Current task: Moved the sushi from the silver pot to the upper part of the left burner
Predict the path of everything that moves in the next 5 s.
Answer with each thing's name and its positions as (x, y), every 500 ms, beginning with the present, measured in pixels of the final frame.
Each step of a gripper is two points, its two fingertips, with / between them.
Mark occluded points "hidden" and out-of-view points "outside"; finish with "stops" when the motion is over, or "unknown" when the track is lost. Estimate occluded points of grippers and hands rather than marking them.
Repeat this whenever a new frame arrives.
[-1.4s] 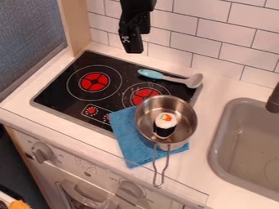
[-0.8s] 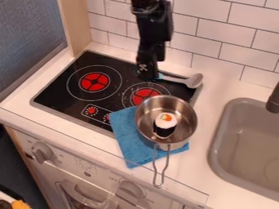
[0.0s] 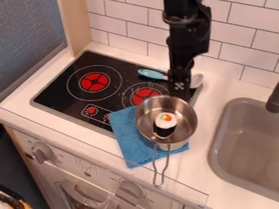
sushi roll: (165, 125) (165, 125) (165, 125) (165, 125) (165, 124) (163, 115) (152, 73) (111, 44) (93, 48) (91, 52) (95, 55)
black robot gripper: (179, 99)/(180, 93) (175, 117)/(176, 104) (171, 134)/(171, 115) (171, 142)/(168, 120) (170, 142)/(167, 119) (169, 131)/(164, 111) (163, 86)/(149, 71) (121, 53)/(105, 41) (103, 55)/(86, 45) (100, 58)/(83, 48) (105, 62)/(86, 51)

